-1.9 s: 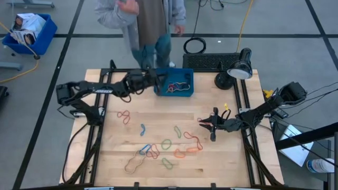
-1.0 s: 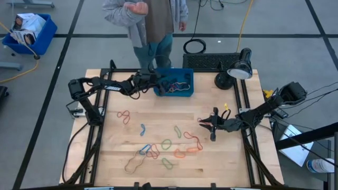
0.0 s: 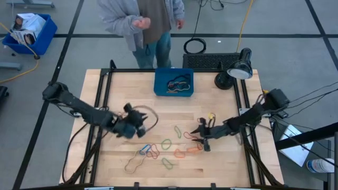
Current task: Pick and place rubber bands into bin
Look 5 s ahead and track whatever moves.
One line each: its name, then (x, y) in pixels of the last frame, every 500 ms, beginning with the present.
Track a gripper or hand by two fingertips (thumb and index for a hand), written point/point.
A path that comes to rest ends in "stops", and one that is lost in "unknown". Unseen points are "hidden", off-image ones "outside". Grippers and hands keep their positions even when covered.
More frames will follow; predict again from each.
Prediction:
red rubber band: (194, 140) (189, 125) (183, 109) (180, 90) (180, 80) stops
red rubber band: (207, 119) (207, 119) (207, 119) (207, 119) (207, 119) (207, 119) (207, 119) (206, 120) (198, 120) (183, 95) (180, 81)
hand on the left: (134, 23)/(147, 21) outside outside outside (164, 22)/(169, 22) (170, 35)/(177, 33) (169, 37)/(177, 36) (170, 36)/(178, 35) (150, 40)/(153, 60) outside outside
hand on the right: (177, 25)/(179, 28) (193, 17)/(196, 21) (209, 9)/(214, 13) (194, 9)/(200, 18) (168, 10)/(175, 27) (165, 14)/(174, 31) (171, 21)/(175, 36) (174, 20)/(177, 35) (193, 25)/(199, 34) (190, 34)/(194, 38) (191, 31)/(193, 35)
robot's left gripper: (146, 114)/(148, 116) (144, 125)/(144, 126) (145, 126)/(146, 127) stops
robot's right gripper: (191, 140)/(190, 134) (191, 135)/(191, 132) (181, 122)/(181, 121) (180, 74)/(180, 74) (182, 81)/(184, 77) (198, 108)/(199, 103) (203, 123)/(203, 119) (205, 123)/(205, 120) (198, 121)/(198, 121) (182, 92)/(182, 92) (183, 67)/(184, 67)

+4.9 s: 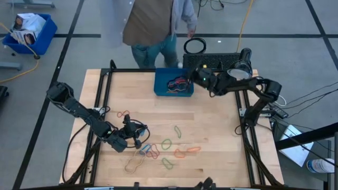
narrow orange rubber band: (193, 149) (193, 149) (193, 149) (192, 151) (192, 153) (184, 117) (179, 89) (179, 84) stops
hand on the left: outside outside outside outside (228, 31)/(226, 34) (224, 27)/(221, 30) (218, 28)/(215, 31) (215, 32)/(212, 35) (213, 36)/(210, 39) (212, 38)/(209, 41) (231, 29)/(230, 33)
hand on the right: (188, 35)/(191, 39) (202, 11)/(204, 14) outside outside outside outside outside outside outside outside outside
robot's left gripper: (147, 126)/(148, 127) (147, 126)/(148, 127) (147, 126)/(148, 127) (148, 125)/(148, 127) (147, 125)/(148, 127) (147, 126)/(148, 127) (147, 125)/(148, 127) (147, 126)/(148, 127) (151, 130)/(152, 131) (153, 143)/(153, 144) (137, 155)/(138, 161)
robot's right gripper: (182, 71)/(182, 70) (182, 79)/(184, 75) (191, 135)/(189, 128) (194, 151)/(192, 145) (192, 152)/(191, 150) (179, 114)/(179, 114) (178, 82)/(178, 81) (183, 82)/(187, 77) (187, 121)/(188, 115) (197, 132)/(197, 128) (197, 131)/(198, 128)

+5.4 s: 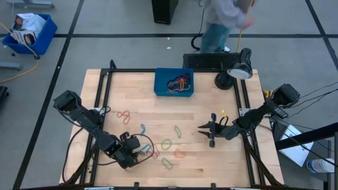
large tan rubber band: (135, 161) (135, 161) (138, 156) (148, 135) (166, 110) (173, 106) (174, 107) (174, 107) (173, 102) (172, 95) (171, 88)
blue rubber band: (145, 149) (145, 149) (145, 147) (144, 142) stops
hand on the left: (250, 19)/(252, 23) outside outside outside outside outside outside (238, 11)/(236, 13) outside outside outside
hand on the right: outside (264, 10)/(266, 14) (255, 11)/(257, 14) (255, 9)/(257, 12) (253, 10)/(256, 13) (254, 10)/(256, 13) outside outside outside outside outside
robot's left gripper: (137, 145)/(140, 153) (140, 149)/(140, 150) (143, 146)/(143, 146) (152, 122)/(152, 122) (162, 86)/(162, 86) (170, 104)/(170, 104) (175, 112)/(175, 119) (177, 112)/(177, 117) (175, 114)/(175, 114) (174, 81)/(175, 81) (168, 72)/(170, 76)

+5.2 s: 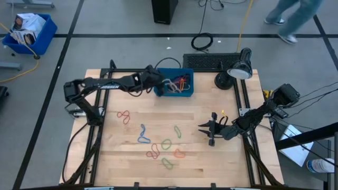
blue rubber band: (144, 139) (144, 139) (144, 139) (144, 139) (146, 141) (164, 125) (170, 111) (173, 98) (175, 85) stops
robot's left gripper: (162, 75)/(165, 81) (148, 110)/(150, 115) (149, 138)/(150, 142) (149, 136)/(149, 143) (149, 141)/(149, 142) (167, 127)/(167, 128) (167, 81)/(167, 82) (162, 81)/(165, 87) (161, 104)/(163, 110) (151, 124)/(153, 127) (145, 123)/(147, 126)
robot's right gripper: (198, 129)/(198, 126) (198, 130)/(198, 126) (197, 132)/(197, 129) (197, 132)/(197, 129) (197, 132)/(197, 129) (196, 130)/(197, 127) (196, 130)/(197, 127) (196, 130)/(197, 127) (191, 133)/(191, 129) (178, 140)/(179, 132) (178, 133)/(178, 132)

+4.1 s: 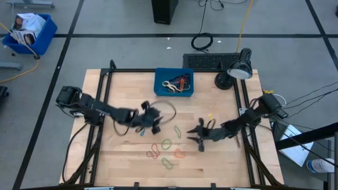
green rubber band: (177, 132) (177, 130) (177, 128) (180, 87) stops
orange rubber band: (180, 154) (180, 154) (180, 154) (180, 154) (180, 154) (180, 154) (180, 154) (180, 154) (181, 147) (184, 123) (184, 96)
robot's left gripper: (161, 111)/(163, 116) (149, 125)/(151, 128) (146, 123)/(148, 126) (147, 125)/(149, 128) (147, 125)/(149, 128) (147, 125)/(149, 129) (151, 134)/(152, 137) stops
robot's right gripper: (187, 137)/(187, 132) (178, 140)/(178, 132) (177, 129)/(177, 128) (179, 86)/(179, 85) (181, 83)/(184, 77) (179, 110)/(180, 101) (187, 144)/(185, 135) (183, 159)/(181, 152) (183, 149)/(183, 149) (186, 123)/(186, 123) (186, 87)/(186, 87)

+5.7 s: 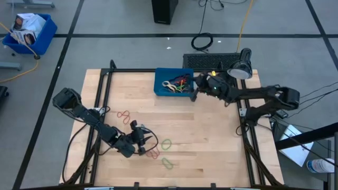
pink rubber band: (124, 117) (124, 117) (125, 116) (126, 115) (150, 115) (160, 106) (165, 96) (170, 87) stops
robot's left gripper: (151, 133)/(152, 136) (131, 125)/(133, 128) (121, 118)/(127, 121) (125, 114)/(130, 117) (144, 118)/(144, 118) (169, 88)/(169, 88) (169, 78)/(172, 81) (150, 89)/(153, 93) (148, 118)/(149, 121) (145, 120)/(146, 123) (145, 122)/(146, 125)
robot's right gripper: (184, 85)/(187, 78) (189, 127)/(188, 121) (196, 127)/(196, 122) (196, 126)/(196, 121) (196, 126)/(196, 121) (196, 126)/(196, 121) (196, 127)/(196, 121) (196, 127)/(197, 122) (191, 129)/(191, 124) (171, 145)/(169, 136) (168, 145)/(166, 138)

